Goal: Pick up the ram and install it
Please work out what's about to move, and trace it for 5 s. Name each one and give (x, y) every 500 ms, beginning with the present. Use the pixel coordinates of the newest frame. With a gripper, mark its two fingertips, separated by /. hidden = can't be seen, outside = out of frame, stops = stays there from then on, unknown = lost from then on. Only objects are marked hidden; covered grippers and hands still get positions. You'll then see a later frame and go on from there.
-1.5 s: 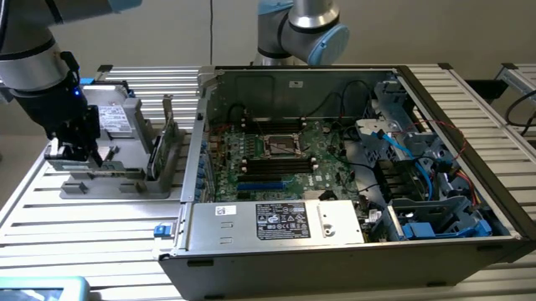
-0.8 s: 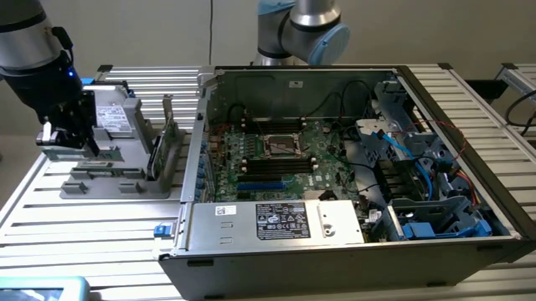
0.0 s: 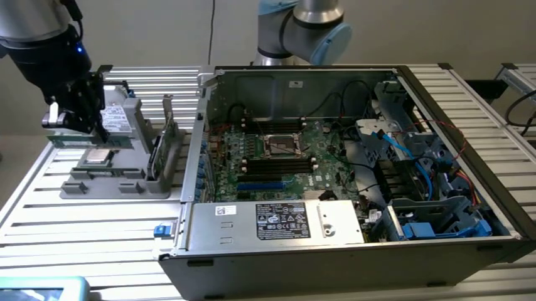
green RAM stick: (90, 142) (99, 132) (107, 121) (116, 110) (127, 104) (141, 103) (156, 101) (173, 101) (188, 101) (204, 101) (219, 101)
gripper: (102, 140)/(101, 141) (109, 130)/(108, 132) (117, 119)/(117, 121) (128, 107)/(127, 109) (141, 102)/(141, 104) (156, 100)/(155, 102) (171, 100)/(171, 101) (187, 100)/(187, 101) (203, 99)/(203, 101) (219, 100)/(219, 101) (235, 101)/(235, 103)

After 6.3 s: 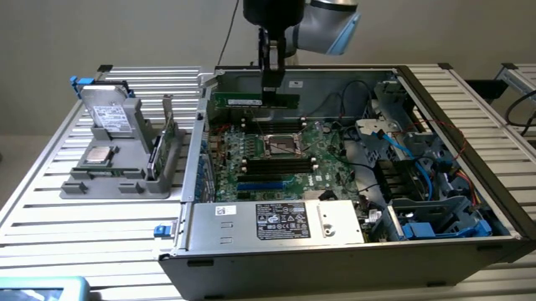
green RAM stick: (257, 101) (267, 99) (276, 97) (276, 96) (276, 97) (276, 98) (276, 101) (276, 105) (277, 109) (278, 113) (279, 117)
gripper: (269, 99)/(269, 100) (280, 96)/(281, 98) (288, 95)/(288, 97) (287, 94)/(287, 95) (287, 94)/(287, 95) (287, 96)/(287, 97) (287, 99)/(287, 101) (287, 103)/(287, 104) (287, 107)/(288, 108) (288, 111)/(288, 112) (289, 115)/(289, 116)

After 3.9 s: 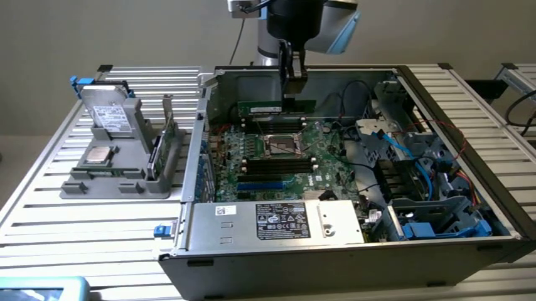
green RAM stick: (276, 108) (278, 112) (279, 116) (280, 120) (281, 123) (282, 126) (282, 129) (282, 133) (282, 136) (282, 139) (282, 141)
gripper: (287, 106)/(288, 107) (288, 110)/(288, 111) (289, 114)/(289, 115) (290, 118)/(290, 119) (292, 122)/(292, 123) (292, 124)/(293, 125) (292, 127)/(293, 129) (292, 131)/(292, 132) (291, 135)/(292, 136) (290, 138)/(291, 139) (290, 140)/(291, 142)

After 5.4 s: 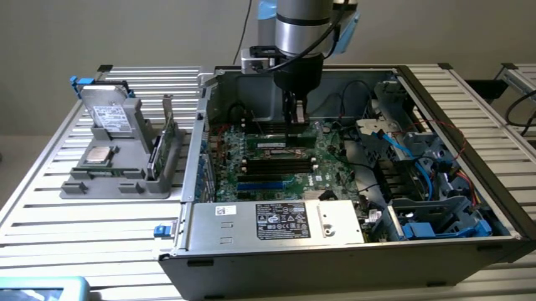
green RAM stick: (281, 143) (281, 145) (281, 147) (281, 148) (281, 150) (281, 151) (281, 152) stops
gripper: (290, 142)/(290, 143) (290, 143)/(291, 144) (290, 144)/(291, 146) (290, 146)/(291, 147) (290, 148)/(290, 149) (290, 149)/(290, 150) (290, 150)/(290, 151) (290, 151)/(290, 152) stops

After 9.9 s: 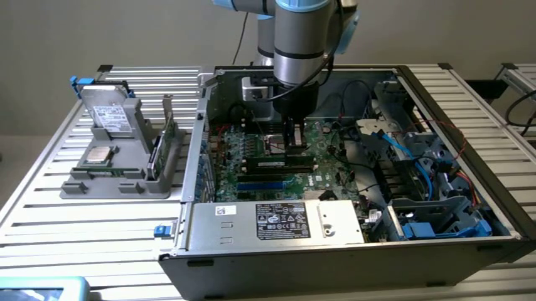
gripper: (289, 161)/(289, 162) (289, 161)/(289, 162) (289, 161)/(289, 162) (289, 161)/(289, 162) (289, 161)/(289, 162) (289, 161)/(289, 162) (288, 161)/(289, 162) (288, 161)/(289, 163) (288, 160)/(289, 164) (290, 157)/(291, 160) (297, 152)/(298, 156)

